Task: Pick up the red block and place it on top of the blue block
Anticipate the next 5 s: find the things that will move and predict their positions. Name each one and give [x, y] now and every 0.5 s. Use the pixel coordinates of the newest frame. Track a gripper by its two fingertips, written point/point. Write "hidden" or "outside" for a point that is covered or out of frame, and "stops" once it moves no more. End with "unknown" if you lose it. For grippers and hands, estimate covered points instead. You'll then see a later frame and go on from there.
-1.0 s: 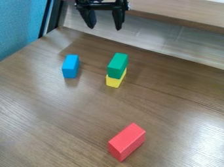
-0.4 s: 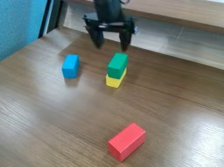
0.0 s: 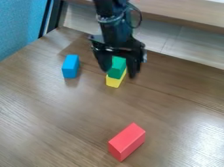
red block: [127, 142] [127, 142] [127, 142] [127, 142] [127, 142] [127, 142] [125, 139] [120, 125] [103, 98] [84, 70] [70, 53]
black robot gripper: [106, 71]/[132, 78] [104, 96]/[130, 110] [104, 114]/[129, 134] [103, 124]/[127, 146] [102, 133]/[125, 155] [104, 143]/[126, 165] [107, 143]/[125, 159] [105, 131]/[121, 144] [90, 105]/[106, 115] [73, 78]/[90, 83] [61, 61]/[78, 64]

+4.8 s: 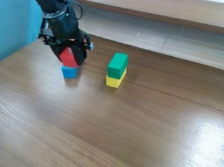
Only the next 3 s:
red block: [72, 54] [68, 52] [63, 51] [62, 52] [64, 54] [66, 57] [66, 57]
black robot gripper: [62, 61]/[80, 64] [59, 61]/[76, 63] [55, 60]/[71, 61] [54, 62]/[70, 62] [56, 64]/[72, 64] [55, 64]/[76, 64] [56, 62]/[79, 62]

